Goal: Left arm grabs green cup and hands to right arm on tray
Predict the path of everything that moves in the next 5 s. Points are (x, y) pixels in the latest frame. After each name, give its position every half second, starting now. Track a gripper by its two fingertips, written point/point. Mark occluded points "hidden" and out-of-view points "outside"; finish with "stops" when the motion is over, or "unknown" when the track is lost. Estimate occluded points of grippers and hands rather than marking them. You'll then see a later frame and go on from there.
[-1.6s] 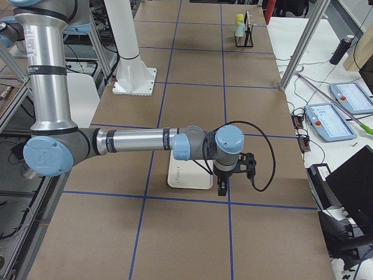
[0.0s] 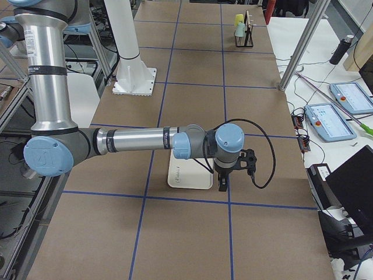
robot's left gripper: outside (232, 0)/(232, 6) (233, 9)/(235, 14) (235, 15)/(238, 19) (233, 23)/(237, 27) (234, 24)/(238, 27) (235, 24)/(239, 27) (234, 27)/(238, 31) (234, 28)/(238, 32) (235, 29)/(239, 32) (237, 26)/(241, 30)

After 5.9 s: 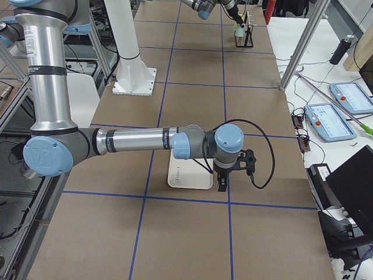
pale green cup: (240, 30) (240, 30) (240, 30) (240, 29) (241, 25) (241, 18) (242, 15) (244, 19) (242, 31) (239, 39) (233, 41)
robot's left gripper: (238, 26)/(242, 29) (238, 26)/(242, 30) (238, 27)/(242, 30) (239, 27)/(242, 29) (240, 23)/(243, 25) (241, 14)/(244, 17) (239, 9)/(242, 12) (242, 17)/(247, 17) (238, 31)/(245, 30) (235, 38)/(242, 35) (229, 42)/(237, 37)
robot's right gripper: (221, 166)/(221, 187) (220, 167)/(221, 187) (220, 167)/(221, 187) (220, 167)/(221, 187) (220, 166)/(221, 187) (220, 166)/(221, 187) (222, 164)/(223, 184) (225, 158)/(227, 178) (235, 136)/(236, 154) (238, 99)/(236, 116) (227, 66)/(225, 83)

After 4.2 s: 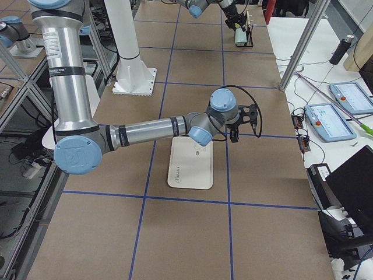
pale green cup: (241, 37) (238, 40) (227, 42) (222, 40) (219, 37) (215, 34) (213, 32) (212, 32) stops
robot's left gripper: (236, 35)/(243, 33) (233, 40)/(240, 36) (223, 42)/(231, 37) (212, 42)/(221, 37) (209, 37)/(219, 32) (208, 35)/(218, 31) (206, 33)/(216, 28) stops
robot's right gripper: (237, 120)/(237, 138) (234, 80)/(231, 97) (221, 58)/(220, 74) (215, 49)/(215, 65) (210, 43)/(212, 60) (208, 40)/(211, 56) (209, 37)/(212, 54) (211, 37)/(214, 54) (209, 37)/(211, 53) (208, 37)/(210, 50) (209, 35)/(211, 46)

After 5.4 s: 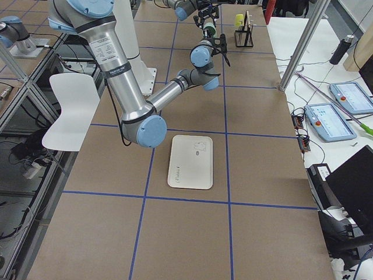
pale green cup: (209, 30) (209, 30) (209, 30) (210, 30) (210, 31) (216, 41) (224, 54) (233, 67) (234, 85) (231, 106) (220, 126)
robot's left gripper: (204, 33)/(214, 29) (204, 33)/(214, 28) (204, 33)/(214, 29) (204, 33)/(214, 29) (202, 33)/(216, 27) (202, 34)/(216, 27) (202, 34)/(216, 27) (204, 34)/(217, 26) (209, 38)/(218, 30) (218, 36)/(225, 31) (222, 32)/(228, 29)
robot's right gripper: (210, 36)/(211, 44) (210, 37)/(211, 43) (211, 38)/(211, 42) (211, 39)/(211, 40) (212, 39)/(212, 40) (212, 40)/(212, 40) (217, 49)/(217, 50) (232, 71)/(232, 72) (243, 94)/(243, 95) (242, 112)/(242, 113) (224, 127)/(225, 128)

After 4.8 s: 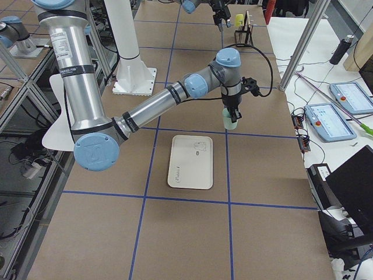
pale green cup: (230, 119) (203, 139) (192, 150) (191, 154) (191, 158) stops
robot's left gripper: (221, 33)/(228, 29) (222, 29)/(227, 28) (221, 20)/(224, 21) (221, 18)/(224, 19) (220, 18)/(223, 19) (220, 18)/(223, 19) (220, 18)/(224, 19) (222, 11)/(224, 14) outside/(218, 3) outside outside
robot's right gripper: (235, 121)/(235, 122) (206, 142)/(206, 143) (192, 156)/(193, 157) (196, 157)/(197, 157) (195, 159)/(195, 160) (194, 162)/(195, 162) (192, 153)/(196, 162) (193, 143)/(199, 159) (197, 147)/(202, 164) (205, 152)/(210, 171) (208, 162)/(212, 180)

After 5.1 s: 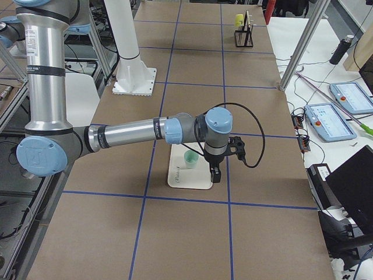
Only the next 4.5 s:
robot's right gripper: (210, 162)/(214, 181) (225, 157)/(227, 176) (217, 159)/(217, 178) (211, 164)/(211, 183) (211, 172)/(212, 192) (214, 170)/(214, 190) (216, 169)/(216, 190) stops

